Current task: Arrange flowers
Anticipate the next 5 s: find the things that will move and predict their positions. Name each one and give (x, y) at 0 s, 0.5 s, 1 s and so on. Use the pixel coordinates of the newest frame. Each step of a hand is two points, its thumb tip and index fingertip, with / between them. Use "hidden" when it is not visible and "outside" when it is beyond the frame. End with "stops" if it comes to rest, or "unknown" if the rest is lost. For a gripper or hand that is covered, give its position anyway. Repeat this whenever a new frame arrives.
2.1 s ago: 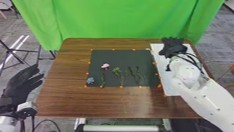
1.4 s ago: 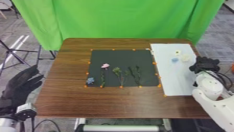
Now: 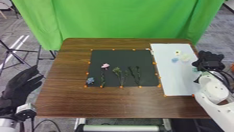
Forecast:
pale teal flower head: (196, 70) hidden hidden (129, 51) (125, 56) (121, 61) (117, 66) stops
right robot hand: (192, 65)/(200, 53) (191, 72)/(195, 65) (180, 64)/(183, 57) (129, 52)/(128, 46) (124, 57)/(123, 51) (120, 62)/(118, 55) (116, 66)/(114, 60) (117, 67)/(115, 59) (118, 63)/(116, 53) (132, 62)/(131, 53) (149, 63)/(150, 55)

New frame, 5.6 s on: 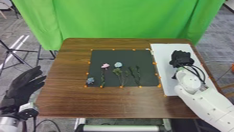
light blue flower head: hidden hidden (129, 62) (128, 65) (126, 67) (124, 70) stops
large cream flower head: hidden hidden (186, 58) (186, 58) (186, 58) (186, 58) (186, 58) (186, 58) hidden hidden (147, 59)
right robot hand: (170, 63)/(173, 58) (151, 64)/(152, 58) (133, 64)/(132, 59) (128, 67)/(126, 61) (126, 69)/(124, 63) (124, 72)/(122, 66) (127, 69)/(127, 59) (138, 64)/(141, 52) (173, 57)/(181, 45) (176, 60)/(180, 52) (158, 61)/(160, 54)

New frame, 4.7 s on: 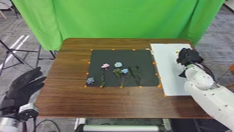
large cream flower head: hidden (147, 59) (135, 58) (135, 58) (136, 61) stops
right robot hand: (177, 61)/(180, 55) (146, 60)/(146, 53) (134, 60)/(133, 53) (135, 60)/(134, 52) (135, 63)/(134, 54) (134, 61)/(136, 51) (154, 56)/(158, 42) (168, 59)/(172, 48) (168, 58)/(172, 49) (169, 58)/(172, 51) (171, 60)/(174, 53)

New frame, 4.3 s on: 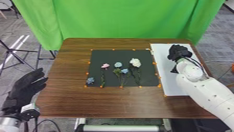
left robot hand: (46, 84)/(48, 78) (46, 84)/(48, 78) (46, 84)/(49, 77) (46, 84)/(48, 77) (46, 84)/(48, 77) (46, 84)/(48, 77) (46, 84)/(48, 78) (46, 84)/(48, 77) (46, 83)/(48, 75) (48, 81)/(48, 72) (51, 77)/(50, 68)
right robot hand: (168, 58)/(171, 51) (170, 59)/(173, 52) (172, 61)/(175, 54) (168, 63)/(171, 56) (158, 68)/(159, 61) (149, 74)/(148, 67) (147, 75)/(146, 68) (150, 70)/(148, 61) (159, 60)/(156, 47) (164, 56)/(161, 42) (162, 62)/(162, 51)

